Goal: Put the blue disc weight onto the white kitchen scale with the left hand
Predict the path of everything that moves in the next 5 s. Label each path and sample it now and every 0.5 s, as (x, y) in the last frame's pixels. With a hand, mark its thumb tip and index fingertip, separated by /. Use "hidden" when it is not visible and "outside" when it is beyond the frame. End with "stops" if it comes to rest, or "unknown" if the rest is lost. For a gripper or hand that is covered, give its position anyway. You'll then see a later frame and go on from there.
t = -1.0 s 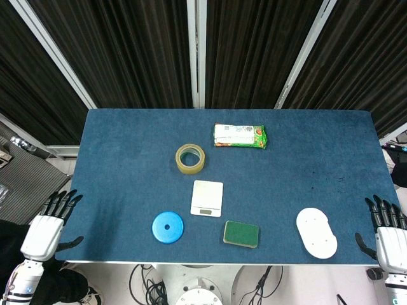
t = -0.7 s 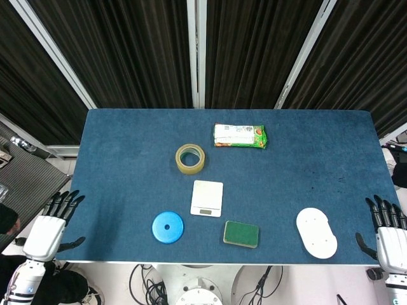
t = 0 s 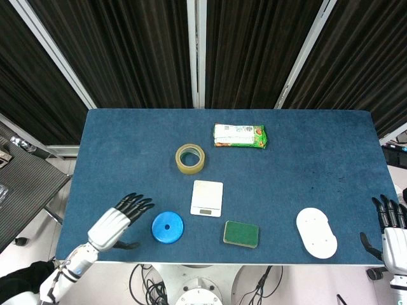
left robot hand: (140, 245)/(155, 205) (185, 250)/(202, 213) (184, 241)/(201, 206) (185, 239)/(200, 205) (186, 239)/(200, 205) (185, 240)/(199, 205) (179, 242)/(195, 205) (170, 245)/(186, 209) (167, 246)/(183, 210) (168, 246)/(182, 213) (171, 243)/(185, 213)
right robot hand: (362, 233)/(373, 198) (372, 234)/(386, 200) (373, 233)/(386, 198) (373, 231)/(388, 198) (373, 233)/(387, 199) (372, 233)/(386, 200) (372, 234)/(385, 200) stops

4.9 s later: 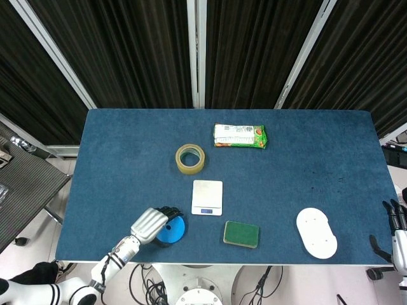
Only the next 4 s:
blue disc weight: (169, 228) (177, 218) (204, 201) (206, 196) (207, 193) stops
left robot hand: (170, 245)/(184, 215) (177, 235)/(191, 204) (203, 218)/(218, 187) (204, 212)/(219, 182) (206, 210)/(220, 180) (208, 211)/(222, 181) (211, 210)/(224, 178) (210, 209)/(224, 176) (171, 203)/(181, 168)
right robot hand: (371, 235)/(383, 201) (372, 235)/(384, 201) (376, 234)/(390, 201) (379, 234)/(393, 201) stops

